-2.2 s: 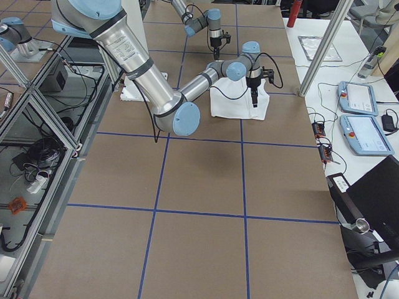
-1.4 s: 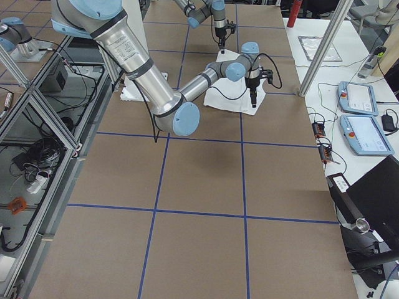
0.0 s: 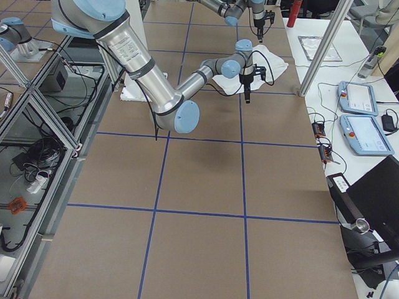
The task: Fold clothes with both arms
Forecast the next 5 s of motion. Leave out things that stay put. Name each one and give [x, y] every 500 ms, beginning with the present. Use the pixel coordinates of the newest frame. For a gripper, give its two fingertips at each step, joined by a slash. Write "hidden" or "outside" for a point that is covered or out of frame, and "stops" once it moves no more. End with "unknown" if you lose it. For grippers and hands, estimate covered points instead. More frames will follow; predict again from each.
white garment: [249, 69] [249, 69] [249, 69] [249, 69] [249, 69] [246, 71] [240, 79] [234, 86] [230, 89] [226, 90] [221, 91]
robot's left gripper: [261, 39]/[260, 43] [255, 31]/[253, 38] [253, 31]/[252, 37] stops
robot's right gripper: [247, 93]/[248, 103] [240, 84]/[237, 93] [236, 86]/[232, 93] [234, 90]/[230, 96] [232, 90]/[230, 94] [234, 91]/[233, 92] [229, 99]/[229, 99] [205, 99]/[205, 100] [188, 96]/[188, 96] [187, 94]/[185, 98] [198, 84]/[195, 94]

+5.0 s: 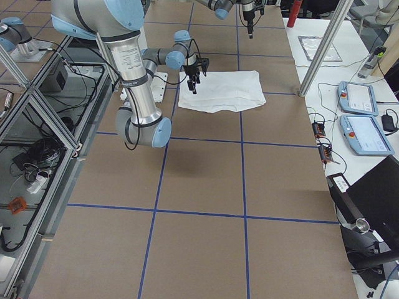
robot's left gripper: [251, 33]/[251, 39] [251, 33]/[250, 39] [251, 33]/[250, 39] [251, 33]/[250, 39] [251, 33]/[250, 40] [251, 33]/[250, 40] [251, 33]/[250, 40] [250, 33]/[250, 40] [250, 34]/[249, 40] [249, 35]/[248, 41] [230, 47]/[229, 52]
robot's right gripper: [199, 84]/[196, 94] [202, 85]/[202, 93] [192, 88]/[197, 96] [187, 91]/[192, 96] [187, 94]/[191, 98] [187, 96]/[188, 97] [187, 96]/[187, 96] [187, 100]/[187, 100] [184, 105]/[184, 106] [188, 98]/[191, 104] [202, 88]/[205, 98]

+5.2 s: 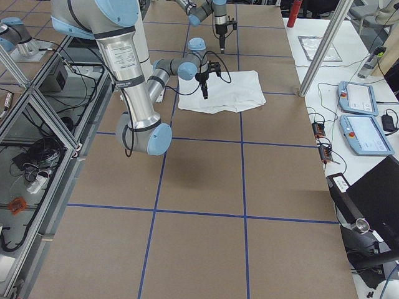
robot's left gripper: [222, 50]/[221, 55] [197, 62]/[197, 67] [188, 68]/[188, 73] [184, 70]/[184, 76] [183, 73]/[183, 78] stops
robot's right gripper: [204, 88]/[206, 99] [206, 90]/[208, 102] [206, 90]/[208, 102] [206, 90]/[208, 102] [206, 90]/[207, 102] [206, 91]/[207, 102] [206, 91]/[207, 103] [204, 91]/[200, 103] [195, 91]/[186, 101] [185, 96]/[175, 104] [185, 98]/[176, 106]

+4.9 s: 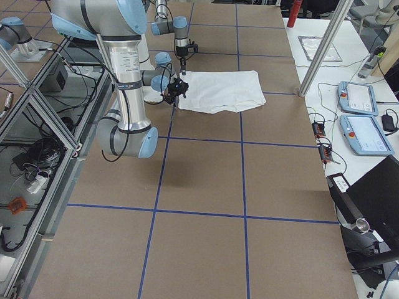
white garment: [221, 92] [221, 92] [221, 92] [220, 91] [216, 89] [213, 87] [212, 86] [216, 86] [221, 86] [224, 87] [226, 87]
robot's left gripper: [184, 75]/[184, 76] [184, 75]/[184, 75] [184, 75]/[184, 75] [184, 75]/[184, 75] [184, 75]/[184, 75] [180, 64]/[180, 64] [182, 52]/[182, 52] [207, 50]/[207, 50] [224, 53]/[224, 54] [237, 63]/[237, 64] [241, 63]/[242, 65]
robot's right gripper: [185, 98]/[175, 106] [186, 98]/[177, 106] [186, 100]/[178, 107] [186, 100]/[182, 104] [185, 101]/[184, 101] [182, 90]/[181, 91] [180, 78]/[179, 79] [201, 76]/[201, 76] [223, 80]/[222, 81] [235, 85]/[234, 85] [241, 85]/[238, 89]

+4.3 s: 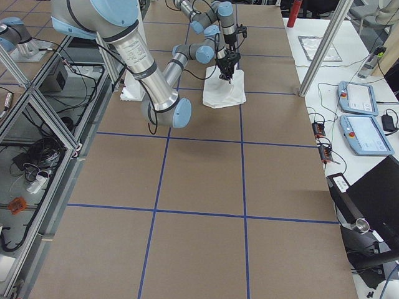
robot's left gripper: [234, 60]/[234, 61] [240, 65]/[240, 66] [242, 52]/[242, 58] [242, 48]/[240, 55] [242, 48]/[240, 54] [242, 48]/[240, 55] [238, 55]/[238, 62] [237, 62]/[237, 70] [238, 64]/[238, 72] [245, 63]/[246, 71] [252, 61]/[253, 69]
robot's right gripper: [232, 83]/[231, 84] [240, 88]/[239, 89] [240, 78]/[234, 87] [233, 80]/[229, 89] [239, 88]/[237, 96] [250, 96]/[250, 103] [256, 94]/[255, 102] stops

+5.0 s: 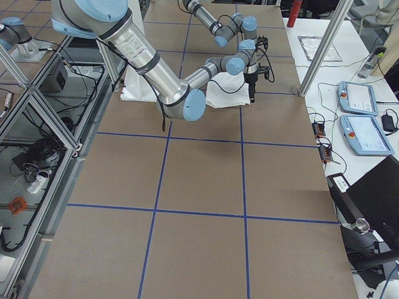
robot's left gripper: [252, 61]/[253, 69] [249, 48]/[248, 55] [246, 20]/[243, 27] outside/[237, 3] outside outside outside stops
robot's right gripper: [253, 93]/[253, 102] [251, 93]/[251, 103] [252, 110]/[257, 122] [245, 152]/[254, 169] [221, 184]/[227, 205] [215, 185]/[217, 206] stops

